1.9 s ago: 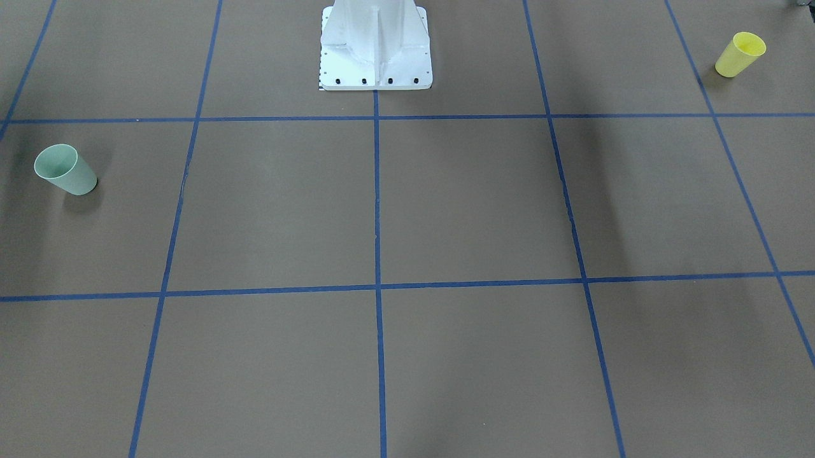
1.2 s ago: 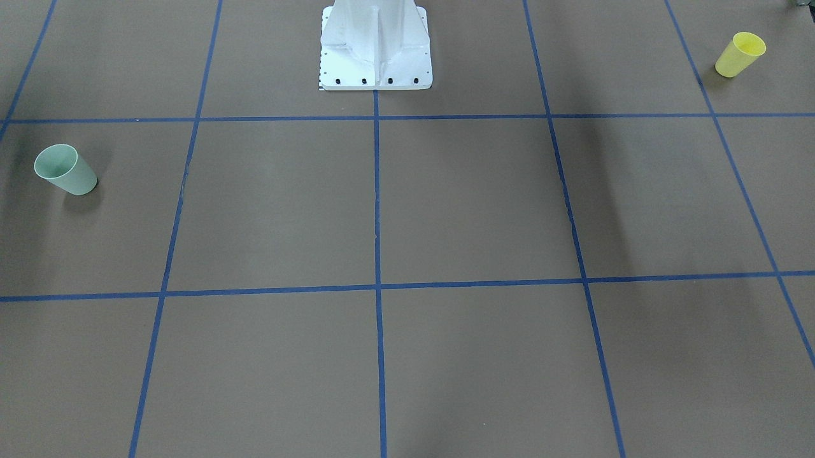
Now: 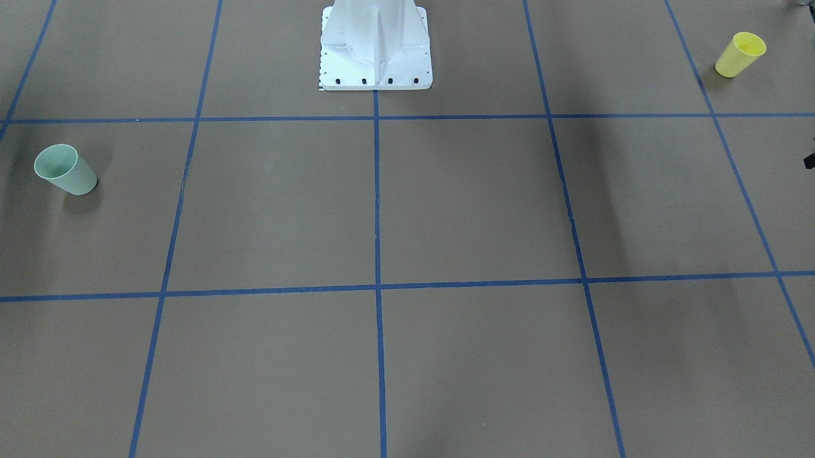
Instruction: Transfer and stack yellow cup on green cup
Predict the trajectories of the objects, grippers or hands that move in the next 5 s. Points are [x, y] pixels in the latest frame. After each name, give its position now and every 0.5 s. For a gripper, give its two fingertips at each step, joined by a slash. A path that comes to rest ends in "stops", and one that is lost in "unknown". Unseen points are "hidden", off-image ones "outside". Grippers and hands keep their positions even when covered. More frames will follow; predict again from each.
robot's left gripper: [813, 183]/[772, 174] [778, 181]/[742, 176] [751, 180]/[719, 182] [726, 178]/[700, 193] [723, 154]/[705, 179] [725, 118]/[717, 153] [725, 73]/[733, 109] [728, 62]/[746, 94] [709, 50]/[729, 79] [711, 41]/[732, 68] [719, 42]/[740, 69]

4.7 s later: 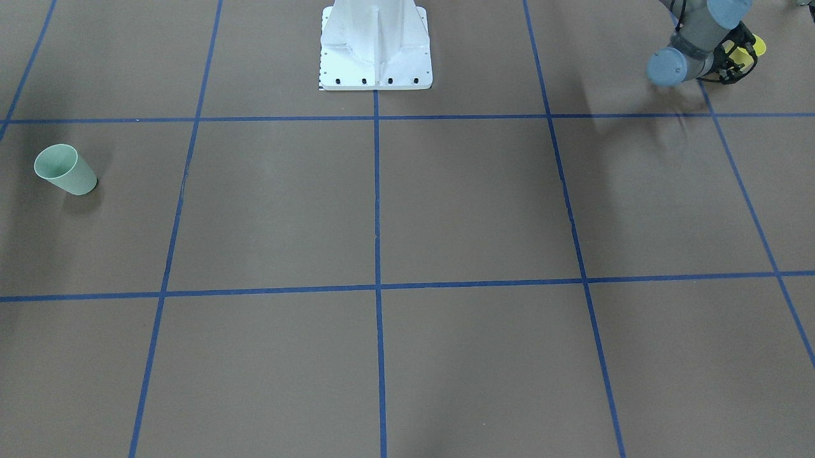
yellow cup: [740, 55] [741, 56] [761, 53] [783, 50] [805, 46] [798, 112] [720, 164] [573, 191] [426, 218] [361, 213] [328, 206]
robot's left gripper: [717, 39]/[738, 67] [722, 42]/[743, 69] [729, 44]/[749, 71] [759, 40]/[773, 61] outside outside [774, 208]/[753, 229] [638, 289]/[603, 297] [433, 260]/[399, 249] [357, 232]/[329, 207] [334, 231]/[311, 204]
robot's right gripper: outside outside outside outside outside outside outside outside [20, 228]/outside [146, 234]/[93, 255] [240, 215]/[190, 233]

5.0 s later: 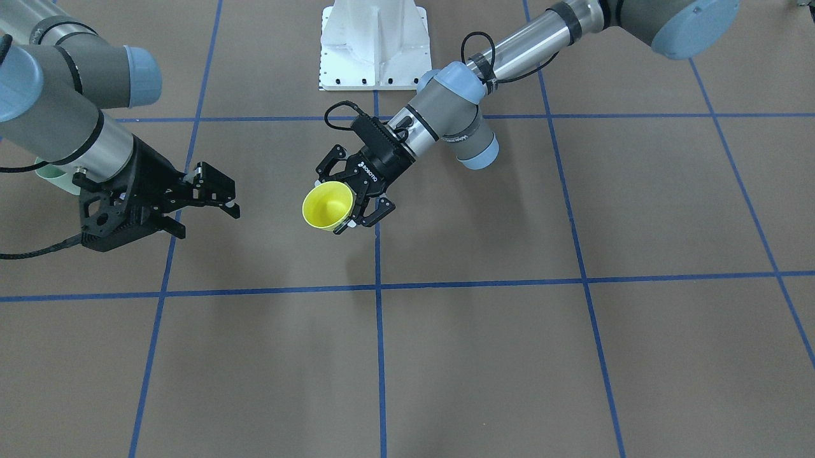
yellow cup: [329, 207] [325, 197] [322, 188] [321, 187] [320, 185] [319, 182] [319, 178] [312, 179] [276, 188] [191, 187] [105, 185]
robot's left gripper: [335, 231]/[311, 203] [325, 217]/[303, 191] [327, 210]/[307, 186] [326, 209]/[306, 185] [324, 207]/[304, 183] [324, 206]/[303, 182] [321, 203]/[301, 179] [326, 201]/[298, 168] [325, 198]/[298, 165] [338, 205]/[306, 175] [407, 273]/[364, 251]
robot's right gripper: [235, 216]/[185, 235] [272, 197]/[225, 216] [293, 186]/[248, 206] [311, 185]/[267, 204] [316, 183]/[278, 199] [313, 185]/[288, 195] [305, 189]/[300, 191] [305, 189]/[302, 190] [273, 210]/[271, 211] [171, 235]/[168, 235] [56, 206]/[53, 206]

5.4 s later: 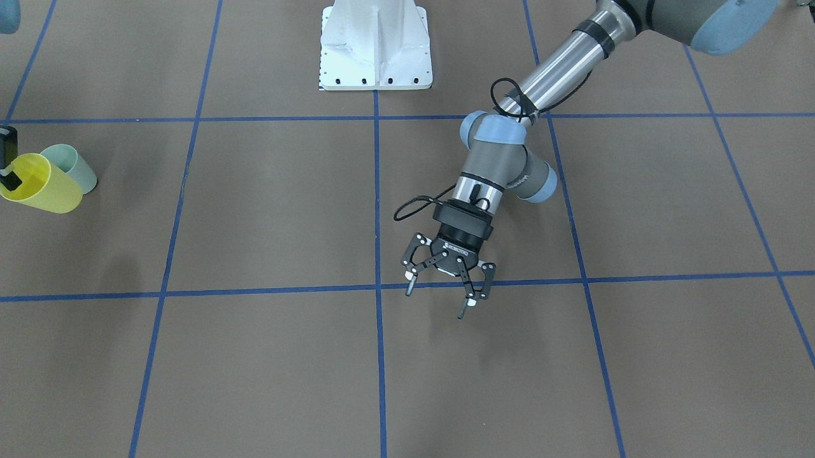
yellow cup: [42, 184] [20, 158] [25, 153] [33, 150] [41, 148] [43, 148] [43, 148] [41, 150] [45, 153] [51, 158] [57, 163]
robot's left gripper: [492, 337]/[444, 317] [603, 369]/[552, 353] [675, 363]/[624, 356] [681, 355]/[630, 347] [648, 325]/[603, 314] [632, 293]/[591, 280] [627, 288]/[585, 275] [625, 287]/[583, 274] [627, 284]/[585, 270] [661, 272]/[620, 259] [766, 271]/[720, 259]
robot's right gripper: [4, 181]/[1, 181] outside [4, 156]/[2, 156] [15, 154]/[13, 154] [19, 153]/[16, 153] [21, 153]/[19, 153] [19, 152]/[17, 152] [18, 153]/[16, 154] [28, 154]/[10, 159] [44, 184]/outside [13, 223]/outside

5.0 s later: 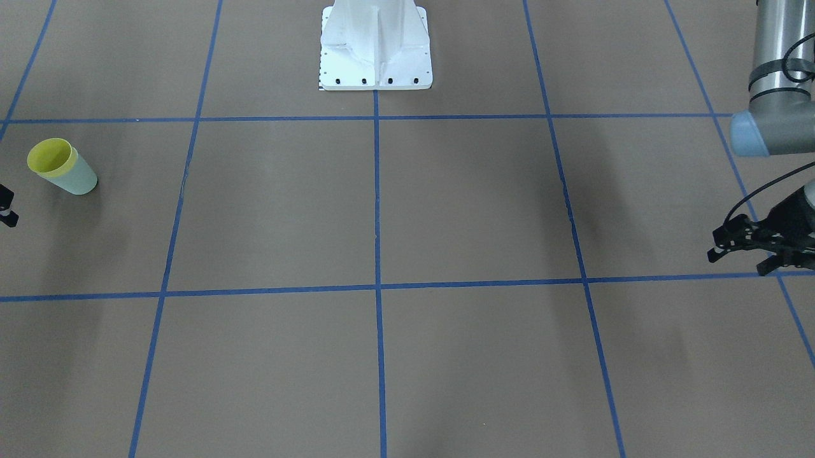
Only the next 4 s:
robot's left gripper: [753, 272]/[708, 259] outside outside outside outside outside outside/[807, 187] stops
robot's right gripper: [19, 221]/outside outside outside outside outside outside outside outside outside

